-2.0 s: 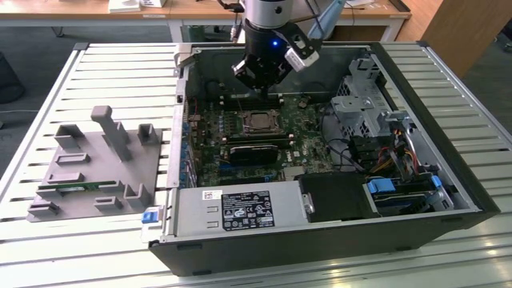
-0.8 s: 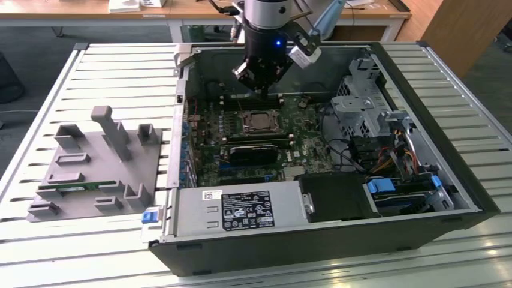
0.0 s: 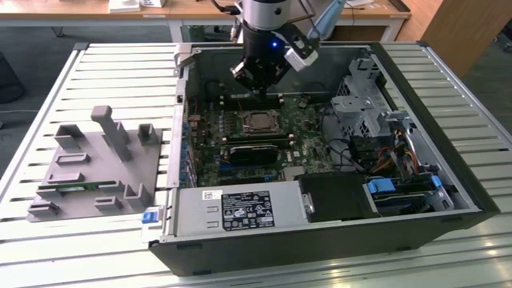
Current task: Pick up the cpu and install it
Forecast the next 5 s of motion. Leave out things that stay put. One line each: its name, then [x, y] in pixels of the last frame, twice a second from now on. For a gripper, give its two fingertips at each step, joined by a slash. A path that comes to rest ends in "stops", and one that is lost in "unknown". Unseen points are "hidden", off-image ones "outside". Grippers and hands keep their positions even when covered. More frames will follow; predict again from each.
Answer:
gripper: [260, 103]/[260, 103] [260, 103]/[260, 104] [260, 104]/[260, 104] [260, 104]/[260, 104] [260, 104]/[260, 104] [256, 104]/[256, 104] [251, 105]/[251, 105] [247, 105]/[247, 105] [243, 105]/[243, 105] [239, 106]/[239, 106] [236, 106]/[235, 106]

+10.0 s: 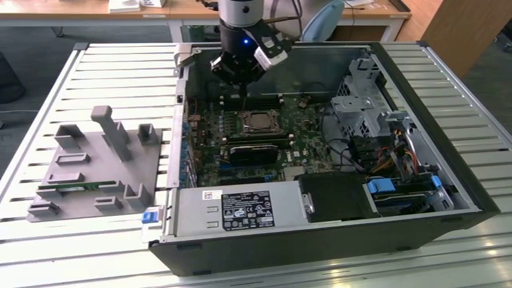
metal CPU socket lever: [244, 104] [252, 105] stops
gripper: [241, 99]/[241, 99] [246, 99]/[246, 99] [248, 99]/[248, 99] [248, 98]/[248, 98] [249, 98]/[249, 98] [250, 100]/[250, 100] [251, 102]/[251, 102] [253, 102]/[253, 103] [255, 102]/[255, 102] [258, 103]/[258, 103] [260, 103]/[260, 103]

